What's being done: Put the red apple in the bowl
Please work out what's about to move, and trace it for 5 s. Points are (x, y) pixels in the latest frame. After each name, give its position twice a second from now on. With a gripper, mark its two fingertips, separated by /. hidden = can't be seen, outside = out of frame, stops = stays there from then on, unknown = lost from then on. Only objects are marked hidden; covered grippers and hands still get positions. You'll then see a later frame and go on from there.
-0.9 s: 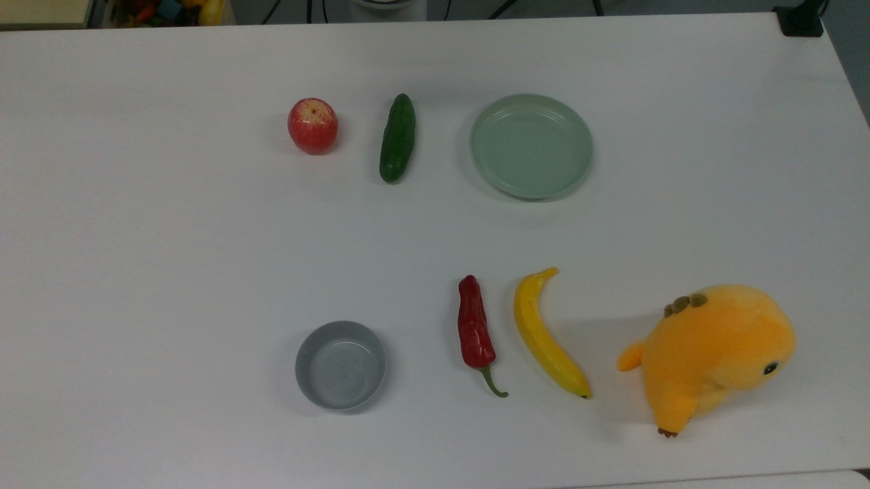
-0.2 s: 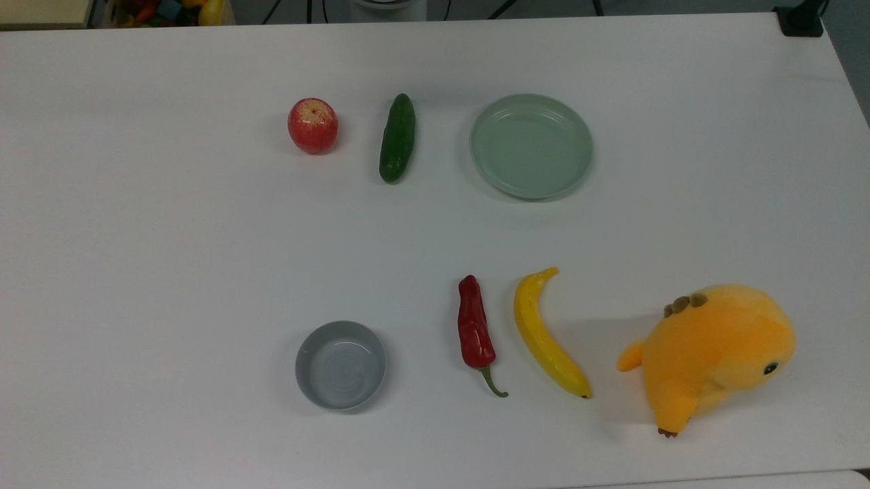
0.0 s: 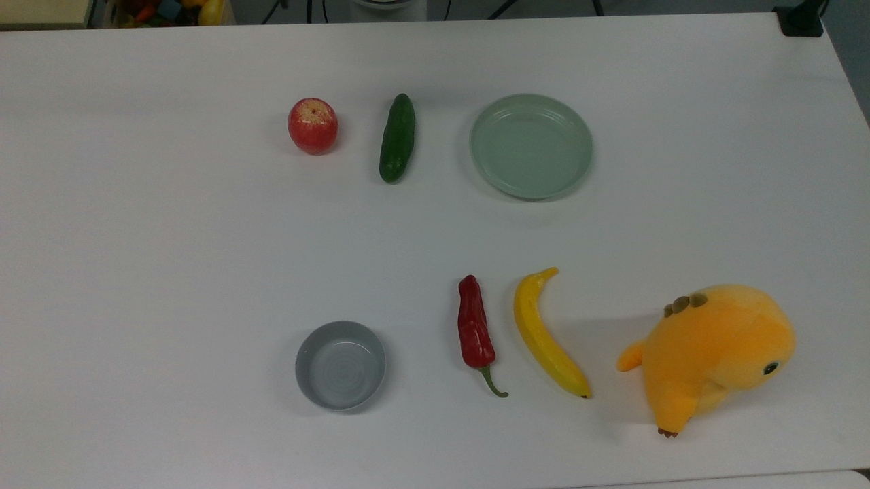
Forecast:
red apple: (313, 126) (313, 126) (313, 126) (313, 126) (312, 127) (308, 129) (294, 131) (281, 166) (292, 240) (316, 318) (340, 349)
gripper: (289, 5)/outside (279, 32)/(344, 20) (283, 61)/(341, 49) (277, 105)/(333, 96) (280, 122)/(334, 114) (284, 130)/(329, 123) (266, 135)/(314, 128) (253, 159)/(309, 152) (248, 235)/(309, 232) (286, 316)/(346, 314) (310, 347)/(367, 344)

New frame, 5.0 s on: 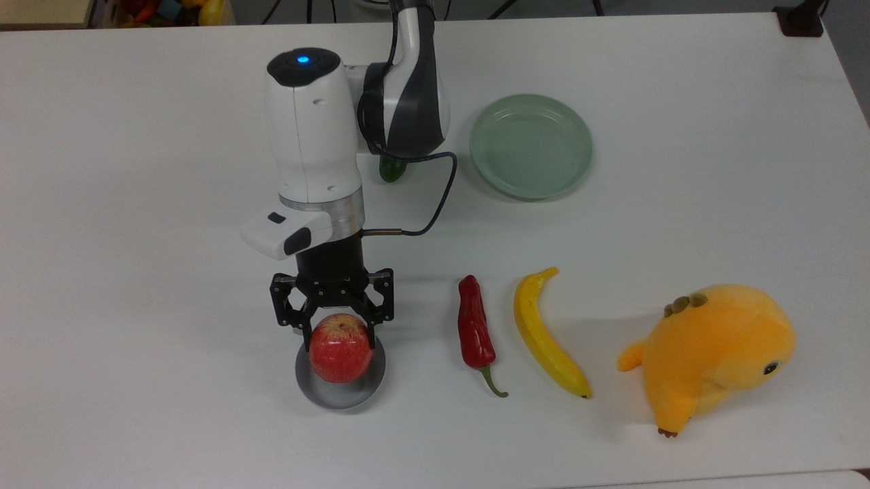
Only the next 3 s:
red apple: (340, 349) (346, 354) (343, 373) stops
gripper: (311, 347)/(367, 344) (318, 353)/(374, 350) (311, 350)/(379, 347) (303, 343)/(375, 339) (292, 246)/(371, 240) (296, 67)/(375, 65) outside

